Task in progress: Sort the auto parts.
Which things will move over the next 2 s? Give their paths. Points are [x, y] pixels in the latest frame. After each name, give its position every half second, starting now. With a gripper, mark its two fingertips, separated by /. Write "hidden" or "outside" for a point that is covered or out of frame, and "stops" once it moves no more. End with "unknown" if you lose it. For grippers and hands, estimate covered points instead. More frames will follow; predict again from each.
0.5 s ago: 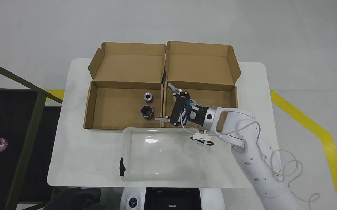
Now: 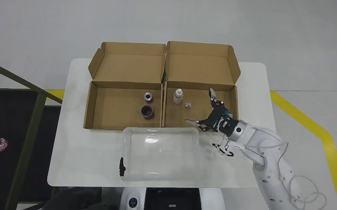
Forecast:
robot's right gripper: [184, 122]/[206, 90] [208, 127]/[235, 100] [221, 126]/[251, 102] stops

